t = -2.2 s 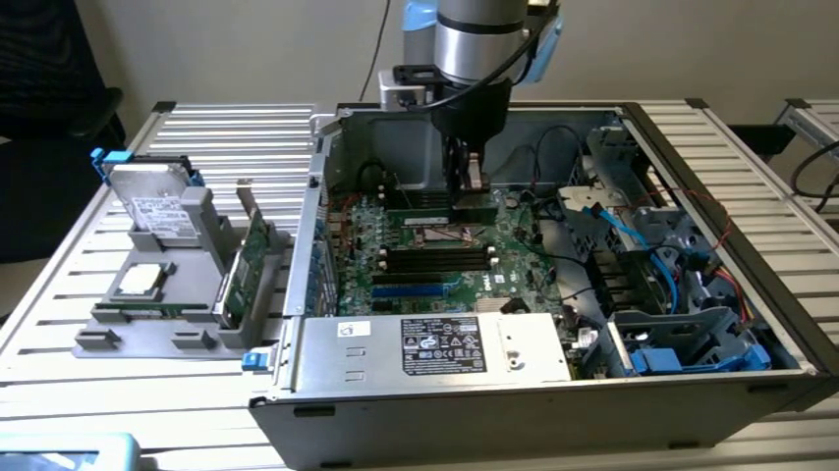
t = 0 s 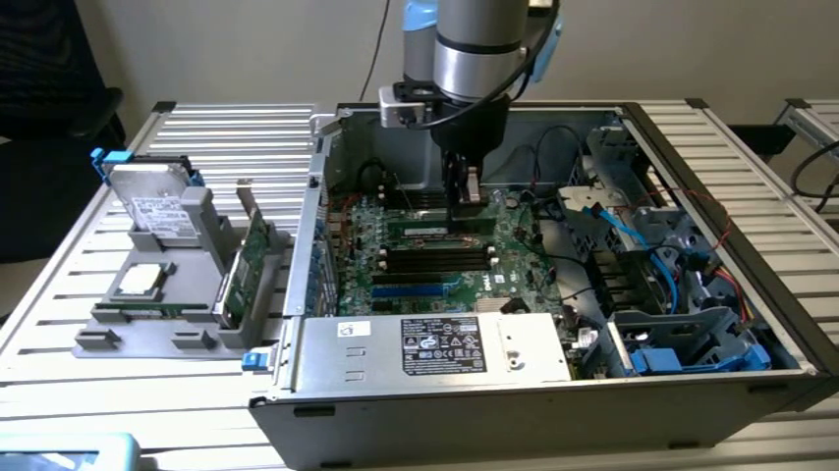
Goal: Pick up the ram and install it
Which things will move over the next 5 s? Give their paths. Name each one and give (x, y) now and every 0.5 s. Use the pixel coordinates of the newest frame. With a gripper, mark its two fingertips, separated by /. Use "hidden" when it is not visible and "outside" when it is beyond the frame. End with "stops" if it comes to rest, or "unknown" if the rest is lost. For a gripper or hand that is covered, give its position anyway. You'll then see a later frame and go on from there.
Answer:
green RAM stick: (440, 228) (440, 231) (440, 234) (440, 237) (440, 241) (440, 242) stops
gripper: (454, 228)/(455, 230) (454, 230)/(455, 233) (454, 233)/(454, 235) (453, 237)/(454, 239) (453, 241)/(454, 244) stops

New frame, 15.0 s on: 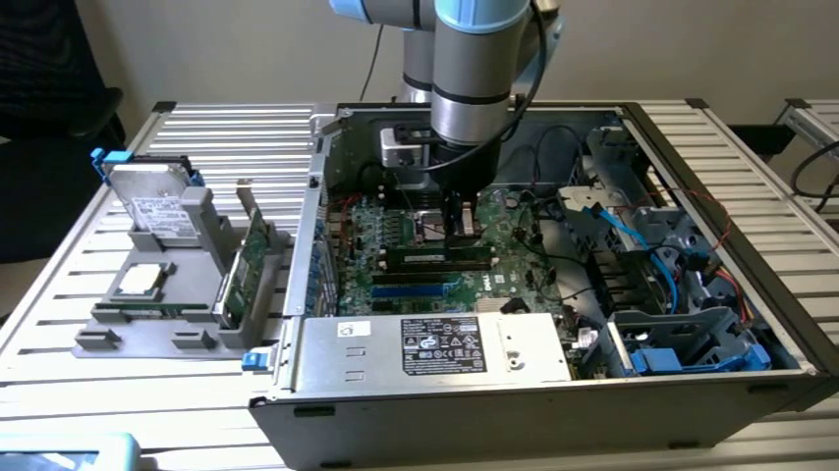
gripper: (451, 256)/(452, 258) (451, 256)/(451, 258) (451, 256)/(452, 258) (452, 256)/(452, 258) (452, 256)/(452, 258) (451, 256)/(452, 258) (451, 254)/(452, 261) (451, 250)/(453, 256) (454, 242)/(456, 249) (461, 239)/(463, 246) (467, 238)/(469, 245)

